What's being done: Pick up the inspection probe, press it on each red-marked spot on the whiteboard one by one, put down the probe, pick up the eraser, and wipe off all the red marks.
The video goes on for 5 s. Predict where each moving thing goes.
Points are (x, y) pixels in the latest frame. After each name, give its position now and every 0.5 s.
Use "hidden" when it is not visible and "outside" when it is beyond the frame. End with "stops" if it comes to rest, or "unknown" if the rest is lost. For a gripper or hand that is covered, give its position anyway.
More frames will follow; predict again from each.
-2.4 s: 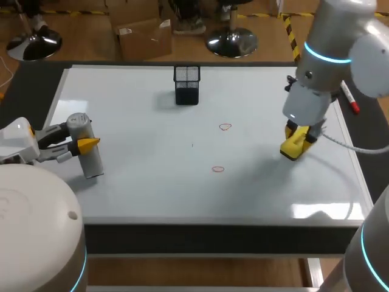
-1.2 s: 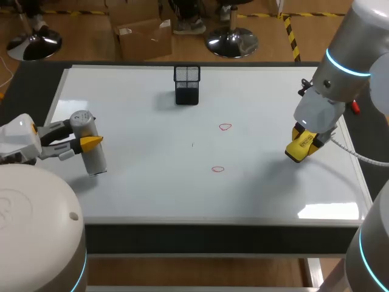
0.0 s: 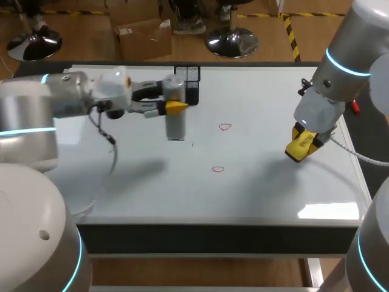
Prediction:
grey inspection probe: (174, 108) (205, 102) (224, 100) (226, 100) (228, 100) (227, 101) (226, 93) (224, 80) (224, 65) (226, 48) (225, 38)
robot's left gripper: (182, 93) (217, 87) (231, 87) (233, 87) (234, 88) (234, 88) (233, 88) (231, 72) (229, 48) (233, 31) (232, 22)

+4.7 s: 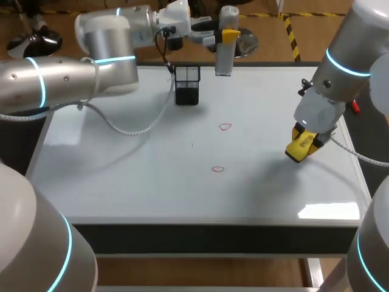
yellow whiteboard eraser: (302, 144) (302, 144) (302, 144) (298, 142) (280, 134) (249, 127) (225, 123) (215, 123) (214, 125) (217, 126) (227, 125)
robot's right gripper: (304, 145) (304, 145) (304, 145) (304, 145) (283, 133) (250, 126) (225, 123) (216, 123) (215, 126) (219, 127) (229, 127)

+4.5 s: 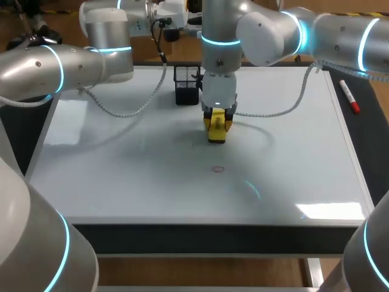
grey inspection probe: hidden hidden hidden (222, 37) (222, 37) (222, 37) (222, 37) (222, 37) (223, 39) (223, 48) (225, 72)
yellow whiteboard eraser: (217, 126) (227, 125) (238, 124) (252, 120) (280, 123) (300, 131) (305, 134) stops
robot's left gripper: (229, 22) (229, 22) (229, 22) (229, 22) (229, 22) (229, 22) (229, 22) (229, 22) (229, 23) (229, 29) (233, 57)
robot's right gripper: (219, 127) (229, 127) (239, 127) (253, 120) (282, 122) (302, 131) (308, 134) stops

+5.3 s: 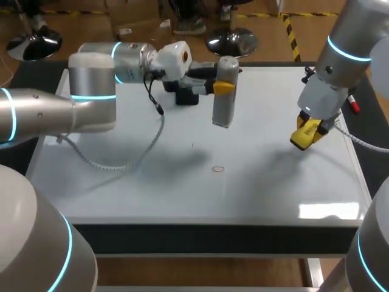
grey inspection probe: (226, 92) (222, 106) (219, 120) (217, 132) (218, 136) (219, 140) (218, 141) (218, 141) (215, 140) (204, 125) (187, 109)
robot's left gripper: (234, 77) (231, 101) (228, 113) (225, 118) (225, 125) (227, 127) (226, 129) (226, 130) (224, 131) (213, 113) (193, 97)

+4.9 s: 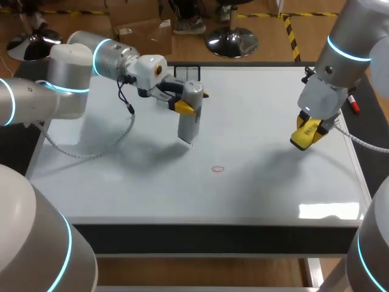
grey inspection probe: (190, 111) (173, 99) (164, 93) stops
yellow whiteboard eraser: (306, 133) (306, 133) (306, 133) (305, 134) (296, 138) (260, 152) (229, 163) (219, 166) (209, 170) (215, 170) (226, 170)
robot's left gripper: (198, 100) (178, 85) (170, 81) stops
robot's right gripper: (309, 133) (309, 133) (309, 133) (309, 133) (298, 138) (264, 151) (229, 163) (213, 168) (210, 170) (215, 171) (227, 171)

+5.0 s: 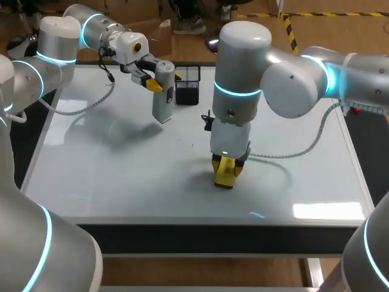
yellow whiteboard eraser: (226, 170) (236, 165) (240, 152) (241, 138) (242, 127) (243, 115) (241, 108) (237, 104) (233, 99) stops
robot's right gripper: (227, 171) (240, 170) (242, 151) (242, 145) (242, 140) (246, 119) (241, 103) (237, 97) (234, 97) (234, 99) (240, 93)

